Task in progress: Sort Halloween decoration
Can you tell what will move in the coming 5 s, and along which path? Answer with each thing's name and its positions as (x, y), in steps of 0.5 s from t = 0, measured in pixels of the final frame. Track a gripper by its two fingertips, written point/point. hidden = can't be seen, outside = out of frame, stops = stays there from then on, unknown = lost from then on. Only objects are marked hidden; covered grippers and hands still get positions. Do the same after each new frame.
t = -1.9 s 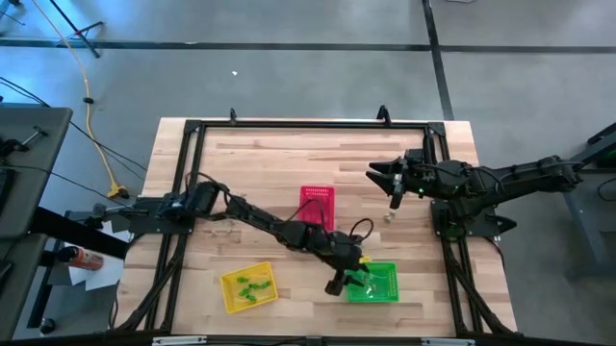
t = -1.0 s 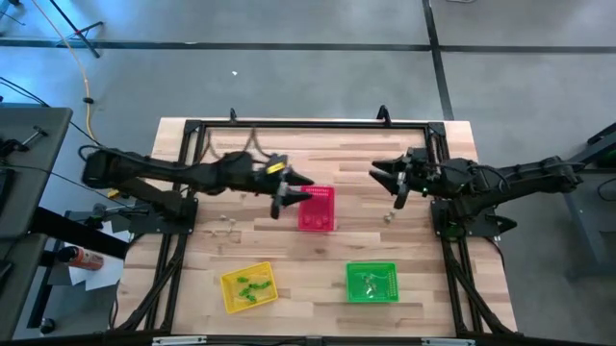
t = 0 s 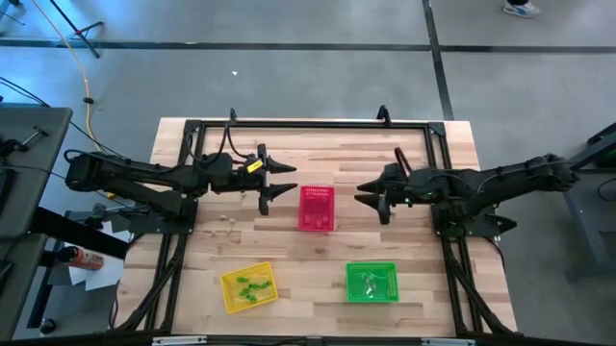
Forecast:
robot's right gripper: (355, 197)/(358, 188) (392, 219)/(400, 215) (383, 220)/(393, 218) (384, 220)/(393, 218) (387, 219)/(390, 218) (388, 220)/(390, 220) (388, 220)/(390, 220) (386, 220)/(389, 219) (365, 203)/(367, 202) (346, 171)/(347, 169) (346, 177)/(346, 175)

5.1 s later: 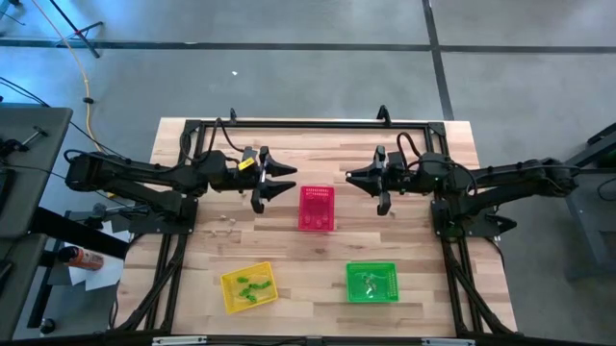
small gray toy skull: (347, 176) (356, 231) hidden hidden hidden (370, 289) stops
robot's left gripper: (297, 171)/(297, 183) (297, 171)/(297, 183) (297, 171)/(297, 183) (298, 173)/(297, 184) (298, 173)/(297, 185) (298, 172)/(297, 186) (297, 172)/(298, 185) (237, 180)/(245, 189) (237, 191)/(242, 200) (241, 192)/(245, 201) (242, 197)/(244, 200)
robot's right gripper: (346, 177)/(346, 175) (355, 231)/(354, 229) (371, 283)/(372, 282) (367, 279)/(369, 277) (360, 281)/(364, 273) (336, 203)/(337, 190) (330, 190)/(332, 176) (330, 191)/(332, 179) stops

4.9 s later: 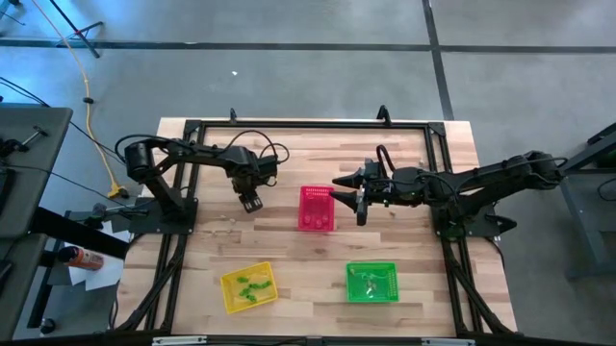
small gray toy skull: hidden hidden hidden hidden (299, 183) (318, 209) (357, 248) (365, 275) (365, 284) stops
robot's left gripper: (242, 195)/(244, 200) (243, 198)/(244, 199) (257, 184)/(258, 185) (295, 174)/(295, 176) (301, 182)/(300, 184) (314, 206)/(314, 208) (362, 249)/(361, 251) (365, 283)/(364, 285) (365, 278)/(362, 288) (345, 217)/(342, 231) (304, 181)/(305, 195)
robot's right gripper: (330, 193)/(333, 182) (330, 193)/(333, 182) (330, 193)/(333, 182) (330, 191)/(332, 180) (329, 191)/(332, 179) (341, 172)/(344, 159) (348, 161)/(351, 149) stops

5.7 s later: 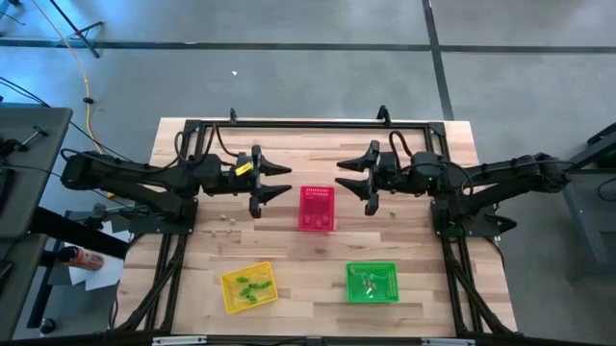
small gray toy skull: (392, 213) (392, 213) hidden hidden hidden hidden hidden hidden hidden hidden (357, 224)
robot's right gripper: (336, 179)/(337, 165) (358, 186)/(364, 178) (391, 211)/(401, 207) (392, 215)/(401, 212) (394, 214)/(401, 212) (395, 212)/(398, 211) (391, 206)/(392, 206) (362, 187)/(362, 187) (349, 166)/(350, 166) (349, 170)/(349, 169) (360, 239)/(360, 238)

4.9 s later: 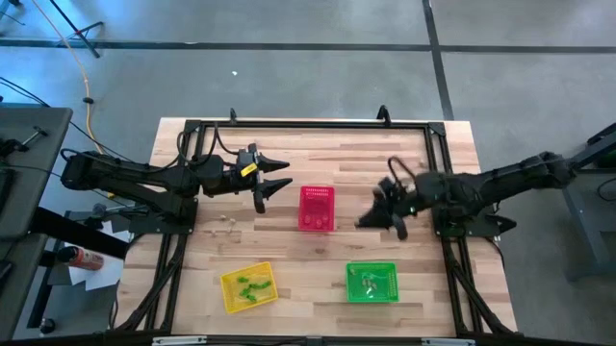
small gray toy skull: (357, 224) hidden hidden hidden (357, 288) stops
robot's left gripper: (290, 165)/(292, 179) (290, 168)/(292, 181) (290, 168)/(292, 181) (289, 168)/(292, 182) (290, 170)/(292, 184) (292, 176)/(292, 190) (292, 177)/(292, 191) (291, 176)/(292, 190) (251, 203)/(255, 214) (229, 214)/(236, 224) (226, 215)/(232, 226)
robot's right gripper: (356, 224)/(356, 223) (361, 271)/(361, 271) (366, 278)/(367, 278) (369, 281)/(373, 280) (352, 277)/(355, 275) (334, 194)/(336, 187) (329, 190)/(330, 181) stops

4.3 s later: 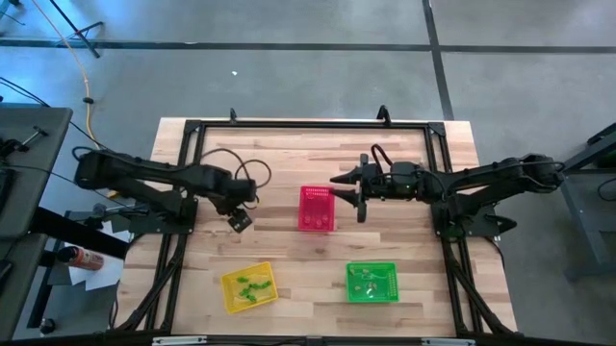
small gray toy skull: hidden hidden hidden hidden hidden hidden (284, 200) (289, 187) (293, 178) (314, 197) (344, 228)
robot's left gripper: (232, 212)/(239, 221) (226, 216)/(233, 226) (226, 217)/(232, 227) (231, 222)/(232, 224) (234, 220)/(235, 220) (254, 214)/(254, 214) (283, 203)/(283, 203) (294, 186)/(294, 186) (295, 179)/(295, 179) (310, 192)/(310, 192) (349, 235)/(349, 236)
robot's right gripper: (329, 190)/(330, 180) (330, 191)/(331, 181) (330, 191)/(331, 181) (330, 191)/(331, 181) (330, 191)/(331, 181) (329, 190)/(331, 180) (329, 182)/(330, 173) (329, 182)/(330, 173) (329, 182)/(330, 173) (331, 177)/(332, 166) (351, 133)/(355, 125)

